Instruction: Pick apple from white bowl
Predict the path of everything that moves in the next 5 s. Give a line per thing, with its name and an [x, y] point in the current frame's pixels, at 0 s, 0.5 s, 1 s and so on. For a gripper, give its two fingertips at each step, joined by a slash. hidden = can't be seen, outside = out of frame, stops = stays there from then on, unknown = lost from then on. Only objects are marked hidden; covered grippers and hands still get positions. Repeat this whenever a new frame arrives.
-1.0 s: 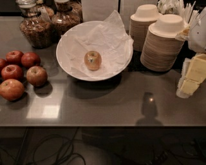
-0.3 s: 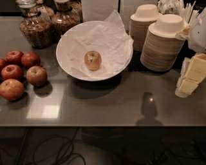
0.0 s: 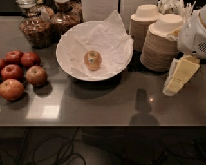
robot gripper with yellow fingers: [168, 94]/[167, 38] [146, 84]/[146, 33] [136, 80]/[138, 31] [129, 77]/[132, 30] [112, 70]/[119, 26] [108, 68]/[114, 28] [104, 67]/[108, 33] [99, 70]/[102, 35] [100, 71]/[101, 36] [102, 73]/[102, 38] [101, 75]/[100, 40]

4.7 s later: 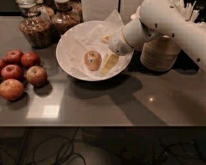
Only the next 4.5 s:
yellow-red apple with sticker: [93, 60] [93, 60] [93, 60] [93, 60] [93, 60] [92, 61] [92, 61] [92, 61] [92, 58] [91, 55]
robot gripper with yellow fingers: [102, 74]/[101, 40] [101, 75]/[99, 40] [98, 76]/[96, 41] [94, 75]/[92, 44] [91, 72]/[90, 48] [90, 70]/[90, 50] [90, 70]/[89, 50] [90, 70]/[89, 50] [89, 67]/[89, 46] [89, 63]/[89, 42]

